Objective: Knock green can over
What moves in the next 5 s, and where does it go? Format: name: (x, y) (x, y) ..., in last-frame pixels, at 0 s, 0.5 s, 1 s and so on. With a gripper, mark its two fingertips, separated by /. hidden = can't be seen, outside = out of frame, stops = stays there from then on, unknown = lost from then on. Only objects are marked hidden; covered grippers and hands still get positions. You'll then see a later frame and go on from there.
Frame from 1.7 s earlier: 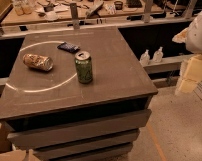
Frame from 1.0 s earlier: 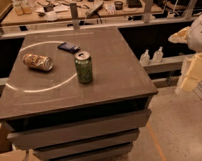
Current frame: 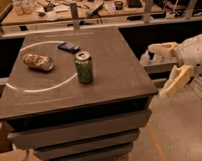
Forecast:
green soda can: (84, 67) (84, 67) (84, 67) (84, 67) (84, 67) (84, 67) (84, 67) (85, 66) (88, 61) (91, 57) (91, 54)
robot gripper: (149, 48)/(161, 96) (146, 45)/(159, 93) (139, 42)/(147, 88) (127, 38)/(127, 81) (110, 39)/(109, 78) (97, 44)/(94, 79) (88, 48)/(86, 79) (82, 50)/(81, 76) (83, 48)/(82, 70) (84, 45)/(83, 64) (82, 44)/(84, 63)

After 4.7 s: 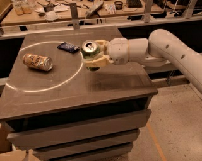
green soda can: (92, 55) (90, 54) (89, 52) (88, 51) (87, 53) (87, 55) (86, 57) (85, 58) (84, 57) (78, 57) (75, 57)
robot gripper: (85, 45)/(84, 62) (81, 44)/(85, 63) (78, 44)/(86, 63) (76, 45)/(87, 64) (75, 47)/(88, 66) (75, 51)/(89, 68) (74, 54)/(90, 69) (74, 56)/(90, 70) (71, 55)/(89, 69) (65, 56)/(86, 66) (62, 58)/(84, 65)

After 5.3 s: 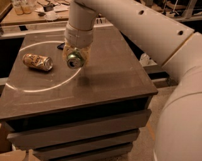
green soda can: (76, 58) (77, 62) (78, 65) (77, 67) (80, 68) (85, 69) (89, 69) (92, 69) (93, 69) (94, 69) (106, 70)
robot gripper: (64, 60)/(85, 66) (66, 65)/(86, 70) (67, 70)/(86, 73) (67, 74)/(87, 75) (59, 69)/(94, 73) (51, 63)/(101, 72) (51, 61)/(100, 73) (51, 59)/(101, 74) (56, 50)/(107, 68) (64, 38)/(114, 61) (73, 31)/(122, 59)

